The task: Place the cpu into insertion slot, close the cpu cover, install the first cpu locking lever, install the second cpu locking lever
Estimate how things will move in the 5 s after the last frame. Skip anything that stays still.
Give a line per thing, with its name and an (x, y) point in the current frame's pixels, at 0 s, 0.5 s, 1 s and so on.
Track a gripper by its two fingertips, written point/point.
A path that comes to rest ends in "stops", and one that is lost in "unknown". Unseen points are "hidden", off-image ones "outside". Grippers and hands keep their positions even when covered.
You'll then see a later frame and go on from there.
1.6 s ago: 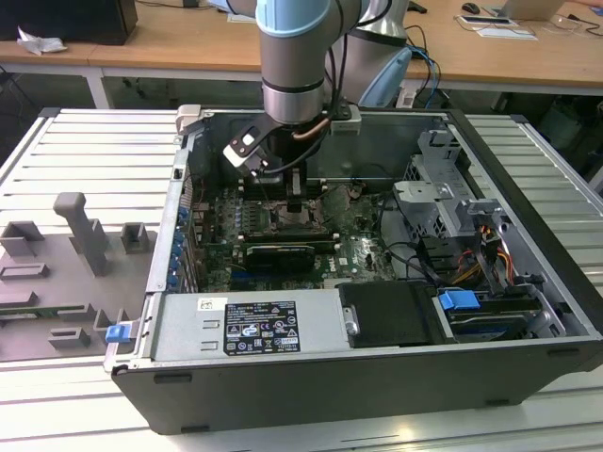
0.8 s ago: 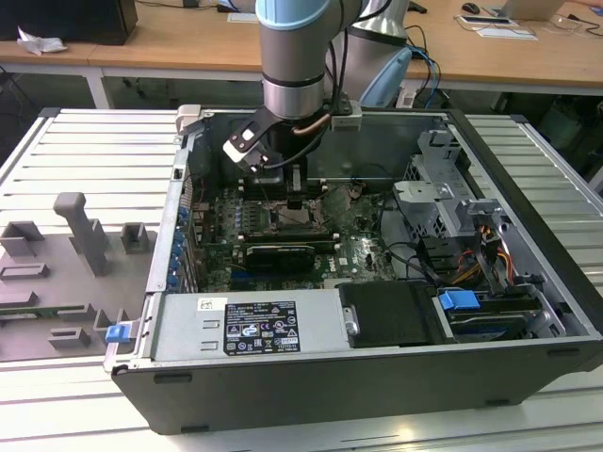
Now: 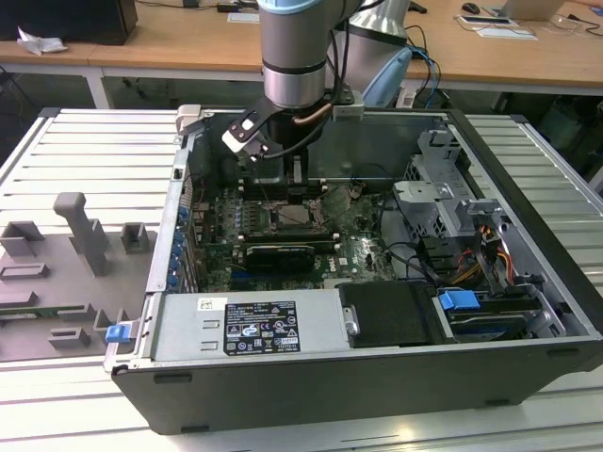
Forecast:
gripper: (296, 204)/(296, 204) (296, 202)/(296, 202) (297, 199)/(296, 199) (298, 198)/(298, 198) (302, 198)/(302, 198) (303, 197)/(303, 196) (304, 195)/(304, 195) (307, 195)/(307, 195) (309, 193)/(308, 193) (313, 193)/(313, 193) (315, 191)/(315, 191)

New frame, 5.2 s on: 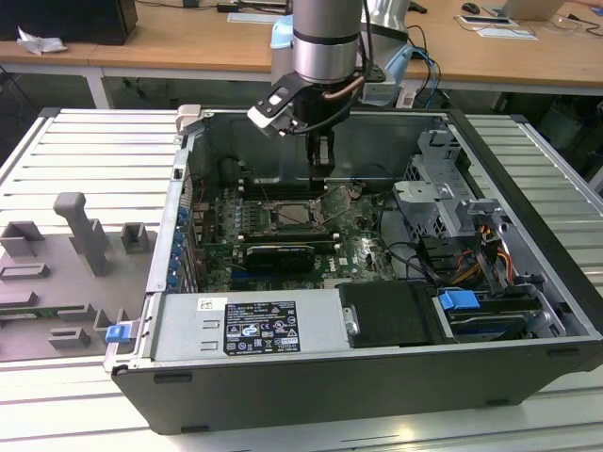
gripper: (317, 191)/(317, 191) (321, 191)/(321, 191) (326, 191)/(325, 191) (331, 191)/(331, 191) (334, 191)/(334, 191) (337, 191)/(337, 191) (341, 191)/(341, 191) (343, 191)/(343, 191) (345, 191)/(344, 191) (348, 193)/(347, 192) (354, 193)/(354, 193)

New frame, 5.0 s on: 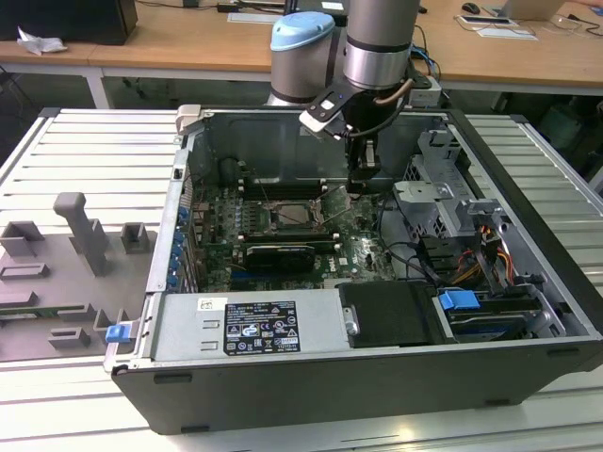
metal CPU socket cover: (333, 204) (333, 204) (333, 204) (333, 204) (331, 204) (328, 202) (322, 201) (320, 200) stops
gripper: (354, 193)/(354, 193) (358, 194)/(358, 194) (361, 195)/(361, 195) (358, 199)/(358, 199) (355, 199)/(355, 199) (351, 199)/(351, 199) (344, 199)/(344, 199) (339, 200)/(339, 199) (337, 200)/(337, 199) (336, 200)/(335, 199) (332, 200)/(332, 200)

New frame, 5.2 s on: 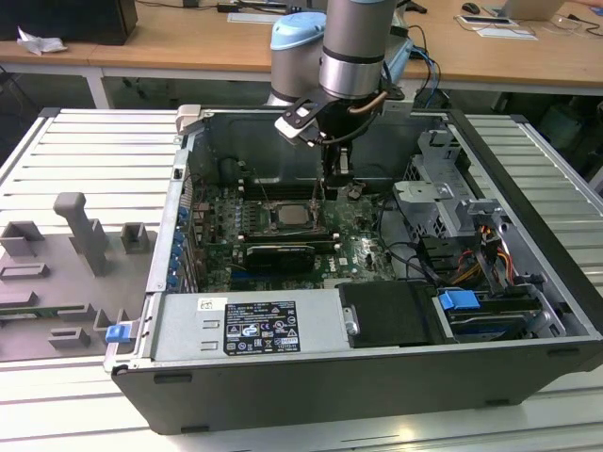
metal CPU socket cover: (315, 199) (313, 199) (299, 209) (294, 214) stops
gripper: (330, 200)/(330, 200) (325, 200)/(325, 200) (319, 202)/(319, 202) (311, 204)/(311, 204) (301, 205)/(301, 205) (298, 205)/(298, 205) (296, 205)/(296, 205) (296, 205)/(296, 204) (296, 203)/(296, 203) stops

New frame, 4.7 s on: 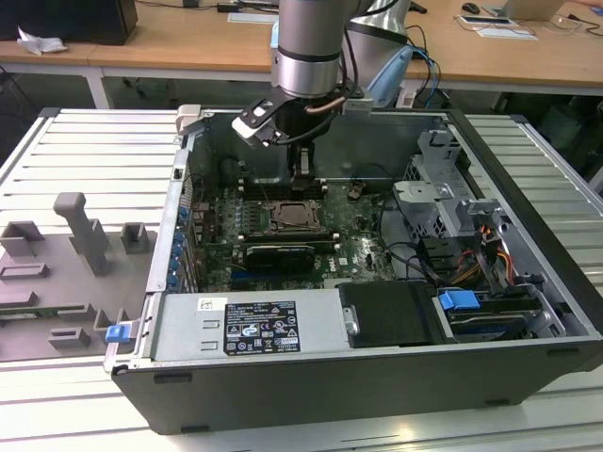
gripper: (296, 201)/(296, 200) (297, 199)/(297, 198) (297, 192)/(297, 192) (298, 189)/(298, 189) (299, 189)/(299, 189) stops

